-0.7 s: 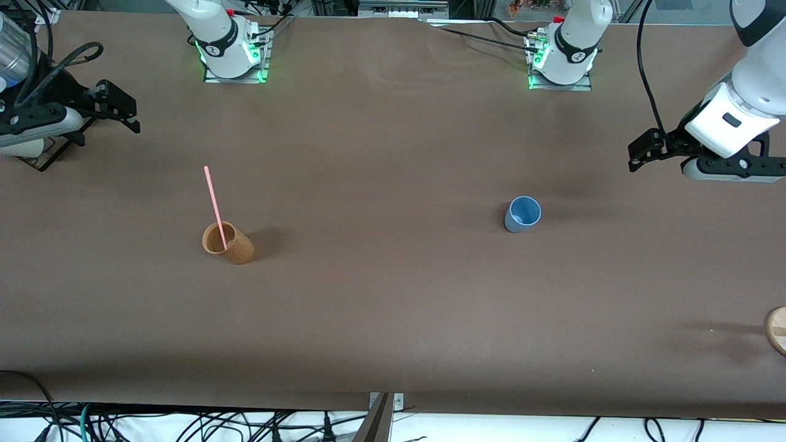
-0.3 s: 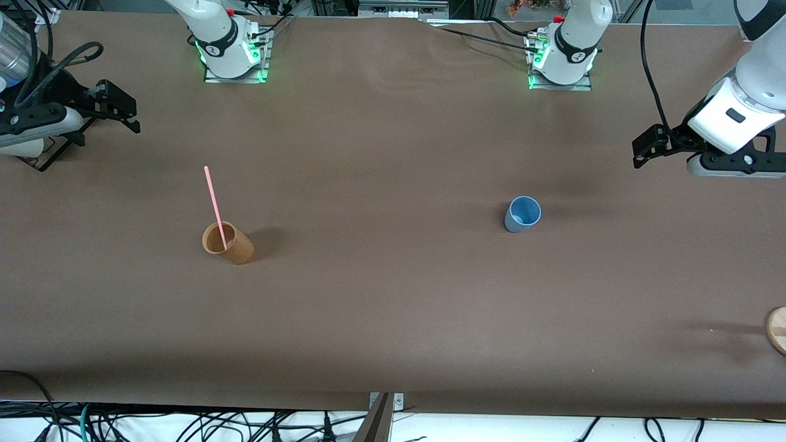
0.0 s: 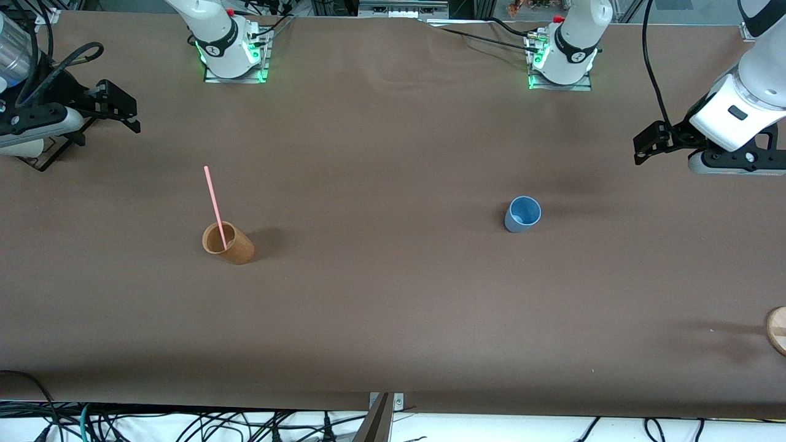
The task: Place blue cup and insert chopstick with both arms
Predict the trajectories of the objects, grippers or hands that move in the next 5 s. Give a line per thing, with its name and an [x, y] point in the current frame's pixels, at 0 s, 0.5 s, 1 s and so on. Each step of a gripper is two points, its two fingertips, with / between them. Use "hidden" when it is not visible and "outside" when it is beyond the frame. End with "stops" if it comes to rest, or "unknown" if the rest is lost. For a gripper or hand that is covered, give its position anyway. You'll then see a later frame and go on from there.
blue cup: [522, 214] [522, 214] [522, 214] [521, 216] [520, 216] [508, 216] [468, 211] hidden hidden [403, 198] [403, 198]
pink chopstick: [216, 210] [216, 210] [216, 210] [216, 210] [206, 207] [191, 182] [194, 152] [241, 160] [276, 161] [308, 154] [355, 148]
robot's left gripper: [638, 160]/[688, 162] [638, 161]/[688, 162] [601, 163]/[645, 167] [530, 200]/[567, 209] [520, 215]/[552, 225] [528, 223]/[536, 225] [484, 217]/[486, 218] [412, 202]/[413, 203] [402, 207]/[422, 215] [438, 183]/[476, 192] [532, 196]/[579, 196]
robot's right gripper: [87, 142]/[137, 130] [126, 172]/[169, 161] [188, 205]/[223, 195] [213, 205]/[225, 202] [210, 204]/[212, 203] [183, 170]/[185, 169] [192, 145]/[195, 145] [245, 151]/[247, 151] [258, 163]/[260, 162] [305, 146]/[307, 146] [356, 141]/[358, 141]

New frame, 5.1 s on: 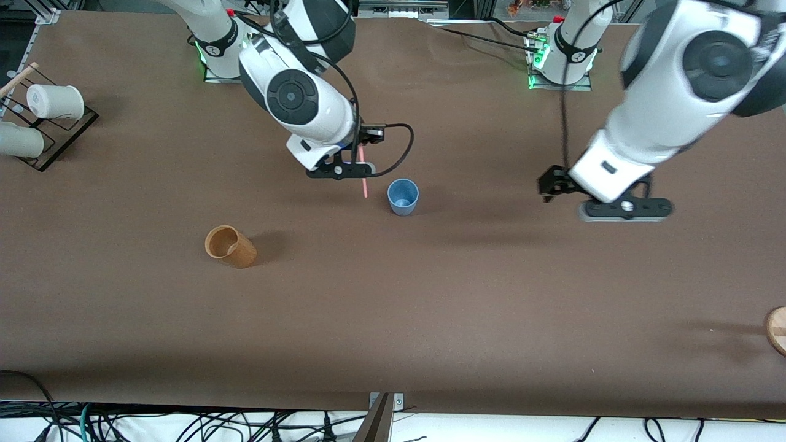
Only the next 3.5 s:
pink chopstick: [361, 147] [395, 158] [398, 161] [400, 163] [402, 165] [406, 170] [409, 175] [411, 178]
robot's left gripper: [547, 198]/[595, 198] [622, 181]/[672, 184] [615, 160]/[664, 163] stops
robot's right gripper: [362, 142]/[364, 142] [397, 150]/[399, 151] [406, 159]/[408, 159] [407, 156]/[408, 156] [404, 156]/[406, 157] [393, 157]/[415, 162] [289, 173]/[328, 176] [163, 175]/[208, 171]

